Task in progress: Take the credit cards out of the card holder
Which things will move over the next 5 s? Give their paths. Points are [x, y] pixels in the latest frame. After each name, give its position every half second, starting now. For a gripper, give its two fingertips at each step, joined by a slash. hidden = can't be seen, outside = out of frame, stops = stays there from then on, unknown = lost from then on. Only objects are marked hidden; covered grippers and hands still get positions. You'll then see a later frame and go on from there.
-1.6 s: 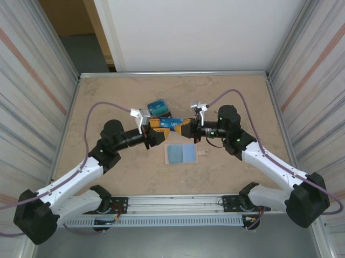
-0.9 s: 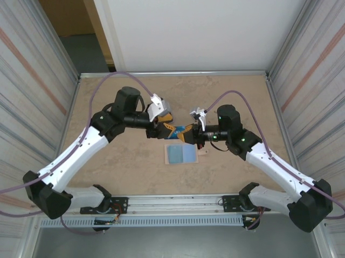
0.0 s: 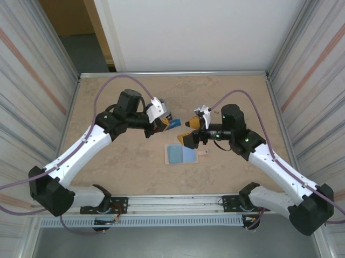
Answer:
blue credit card: [171, 124] [162, 109] [157, 100] [158, 101] [158, 101] [157, 102] stops
robot's left gripper: [168, 123]/[169, 124] [159, 105]/[159, 106] [157, 98]/[157, 98] [156, 98]/[156, 98] [155, 100]/[155, 101] [154, 101]/[155, 102] [152, 98]/[156, 103] [135, 101]/[151, 111] [118, 119]/[137, 121] [117, 123]/[136, 123] [116, 123]/[135, 123]
robot's right gripper: [178, 136]/[186, 124] [185, 127]/[196, 116] [192, 120]/[207, 115] [200, 117]/[217, 116] [199, 119]/[217, 120] [199, 119]/[217, 121] [193, 125]/[212, 126] [182, 137]/[199, 137] [172, 152]/[183, 150] [169, 155]/[178, 153] [171, 155]/[177, 154]

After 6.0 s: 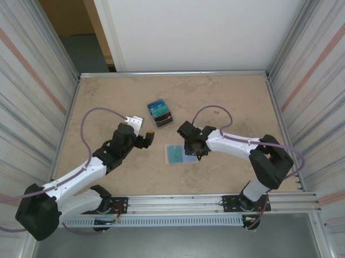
robot's left gripper: [131, 124]/[150, 131] [144, 134]/[162, 143] [149, 140]/[165, 149] [150, 141]/[167, 149] stops
robot's right gripper: [190, 150]/[196, 150] [195, 143]/[202, 145] [184, 148]/[188, 149] [180, 152]/[183, 153] [179, 151]/[181, 152] stops

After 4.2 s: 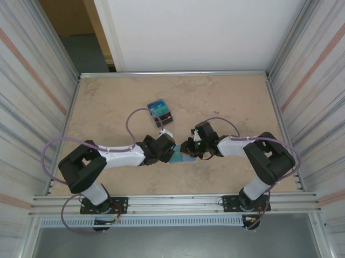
teal credit card: [175, 154] [175, 153] [176, 153] [177, 152] [178, 151] [180, 151] [181, 150] stops
robot's left gripper: [152, 140]/[168, 150] [152, 140]/[168, 150] [152, 140]/[168, 150] [152, 140]/[167, 150] [153, 140]/[169, 149] [153, 139]/[169, 149] [154, 138]/[169, 149] [159, 133]/[175, 144] stops
robot's right gripper: [180, 150]/[182, 151] [179, 151]/[181, 152] [179, 149]/[180, 150] [180, 149]/[180, 149] [183, 148]/[184, 148] [187, 148]/[188, 148] [190, 148]/[190, 148] [190, 148]/[190, 148] [188, 145]/[189, 145] [185, 144]/[187, 145] [183, 144]/[184, 144]

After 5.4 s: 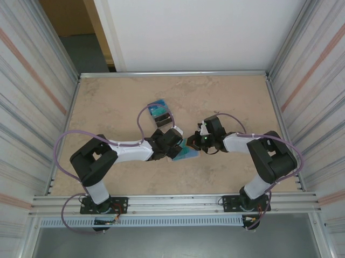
teal credit card: [184, 147] [192, 146] [197, 140] [183, 135] [174, 137] [174, 140] [174, 140] [172, 132] [171, 127] stops
robot's left gripper: [162, 134]/[176, 146] [162, 132]/[177, 144] [155, 120]/[172, 129] [151, 120]/[165, 130] [165, 125]/[172, 138] [172, 135]/[173, 140] [173, 139]/[173, 140] [169, 131]/[169, 132] [168, 125]/[168, 126] [169, 124]/[169, 125] [167, 122]/[170, 127]
robot's right gripper: [186, 143]/[186, 143] [194, 142]/[195, 142] [198, 136]/[198, 136] [184, 131]/[184, 131] [174, 133]/[174, 133] [173, 136]/[173, 136] [173, 137]/[176, 135] [182, 135]/[192, 129] [178, 133]/[187, 126] [178, 128]/[182, 124] [175, 127]/[175, 127]

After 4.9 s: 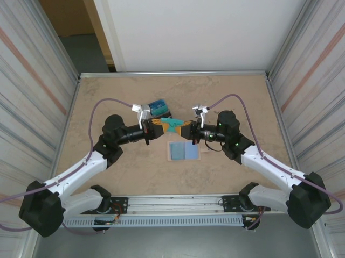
teal credit card: [172, 125] [174, 128] [175, 135] [174, 137] [172, 138] [166, 124] [161, 110] stops
robot's left gripper: [168, 123]/[169, 124] [155, 115]/[165, 129] [167, 118]/[170, 132] [172, 130]/[172, 138] [174, 136]/[173, 136] [167, 121]/[167, 122] [161, 104]/[162, 104] [163, 103]/[163, 103] [161, 105]/[161, 105] [159, 102]/[162, 107] [146, 104]/[159, 115]
robot's right gripper: [175, 127]/[175, 127] [178, 129]/[178, 129] [179, 137]/[179, 136] [178, 139]/[178, 139] [176, 140]/[178, 138] [182, 135]/[194, 123] [189, 123]/[206, 117] [190, 122]/[207, 117] [190, 121]/[207, 117] [190, 121]/[207, 117] [186, 129]/[196, 129]

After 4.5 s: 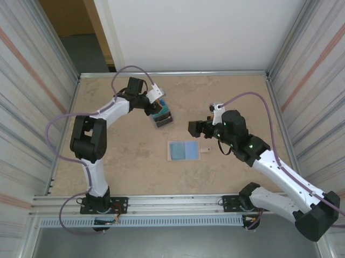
robot's left gripper: [159, 102]/[162, 107] [147, 104]/[160, 114] [127, 117]/[144, 122] [125, 123]/[142, 126] [126, 124]/[143, 126] [126, 123]/[143, 126] [126, 123]/[145, 127] [127, 121]/[146, 125] [126, 120]/[145, 124] [128, 121]/[147, 126] [136, 125]/[155, 132]
robot's right gripper: [190, 121]/[207, 117] [187, 129]/[196, 128] [172, 149]/[178, 148] [172, 152]/[181, 150] [172, 154]/[181, 152] [174, 153]/[179, 152] [173, 155]/[176, 155] [172, 154]/[179, 152] [175, 155]/[179, 153] [180, 152]/[183, 152] [188, 151]/[193, 151]

